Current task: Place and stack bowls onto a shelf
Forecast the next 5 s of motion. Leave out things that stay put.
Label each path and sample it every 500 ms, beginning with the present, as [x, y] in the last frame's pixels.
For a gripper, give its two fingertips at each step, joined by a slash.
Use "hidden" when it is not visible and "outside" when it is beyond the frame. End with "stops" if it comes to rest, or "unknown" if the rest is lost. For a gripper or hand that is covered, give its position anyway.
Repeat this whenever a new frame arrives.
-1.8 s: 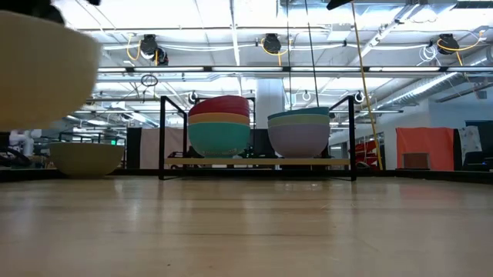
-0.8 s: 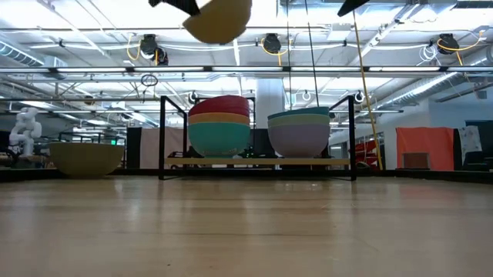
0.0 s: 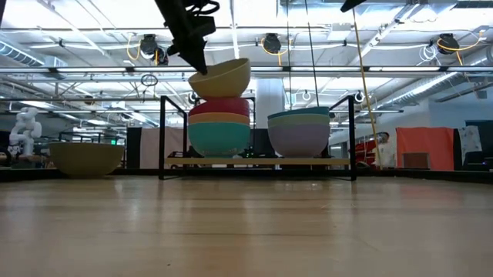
yellow bowl: [220, 80] [219, 92] [219, 104] [218, 111] stops
left gripper: [203, 75]/[207, 72] [201, 81]/[206, 78] [199, 87]/[204, 84] [194, 81]/[199, 78] [183, 55]/[189, 52] [127, 59]/[135, 58] [114, 76]/[121, 75] [95, 98]/[102, 100] [98, 100]/[106, 102] [100, 103]/[109, 105] [97, 114]/[107, 116]
right gripper: [340, 9]/[343, 12] [340, 9]/[343, 12] [340, 9]/[343, 12] [339, 10]/[341, 13] [334, 11]/[337, 14] [313, 21]/[316, 24] [309, 21]/[312, 24] stops

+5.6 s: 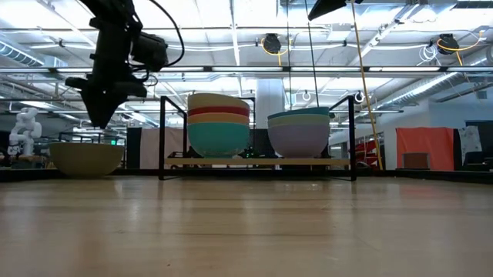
left gripper: [95, 127]/[104, 129] [89, 135]/[97, 136] [83, 142]/[90, 143] [86, 144]/[92, 145] [96, 138]/[101, 140] stops

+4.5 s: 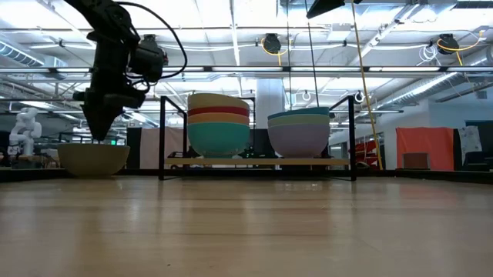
left gripper: [95, 139]/[101, 142] [95, 140]/[101, 142] [91, 144]/[97, 145] [86, 149]/[90, 151] [86, 148]/[90, 150] [86, 150]/[90, 151] [94, 150]/[98, 152] [100, 151]/[107, 151] [101, 147]/[109, 147] [101, 141]/[109, 142] [101, 136]/[109, 137]
right gripper: [306, 16]/[309, 19] [306, 16]/[309, 19] [305, 16]/[308, 19] [304, 15]/[307, 18] [303, 13]/[306, 16] [304, 11]/[307, 14] [304, 9]/[307, 13] [303, 8]/[307, 12] [303, 8]/[306, 11] [301, 6]/[305, 10] [301, 4]/[304, 8]

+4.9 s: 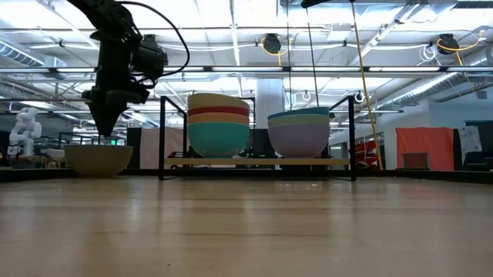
tan bowl: [99, 159] [99, 159] [99, 159] [101, 159] [101, 159] [101, 159] [100, 159] [95, 156] [101, 133] [131, 82] [170, 41]
left gripper: [101, 135]/[109, 137] [104, 137]/[111, 138] [106, 138]/[113, 138] [97, 147]/[102, 149] [105, 142]/[109, 144] [104, 142]/[108, 144] [95, 147]/[99, 149] [89, 152]/[91, 153] [106, 130]/[108, 132] [135, 78]/[137, 80] [171, 35]/[173, 36]

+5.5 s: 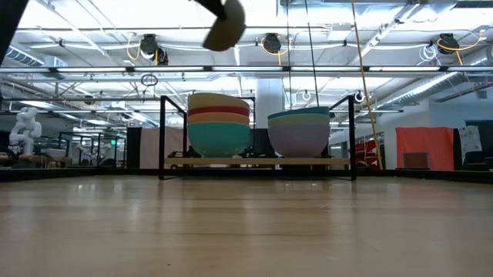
tan bowl: [226, 26] [263, 45] [283, 72] [290, 90] [296, 103] stops
left gripper: [224, 20]/[226, 18] [258, 43]/[261, 41] [278, 70]/[281, 68] [282, 88]/[286, 85] [287, 87]/[292, 84] [261, 41]/[266, 38] [224, 24]/[228, 20] [181, 25]/[184, 21] [170, 29]/[174, 26] [167, 31]/[171, 29] [167, 31]/[171, 29]
right gripper: outside outside outside outside outside outside outside [303, 15]/[306, 18] [302, 11]/[305, 15] [298, 26]/[301, 29] [292, 53]/[295, 57]

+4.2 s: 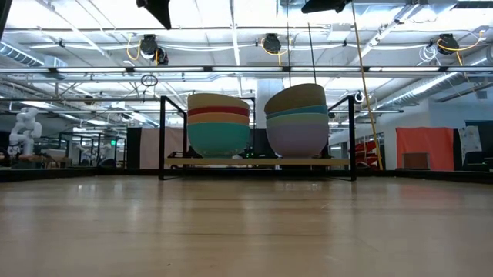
right gripper: [301, 9]/[304, 13] [296, 37]/[299, 40] [290, 64]/[293, 68] [293, 82]/[296, 86] [293, 67]/[296, 71] [291, 65]/[294, 69] [295, 86]/[298, 90] [295, 82]/[298, 85] [295, 82]/[298, 86] [298, 83]/[301, 87] [318, 41]/[321, 45]

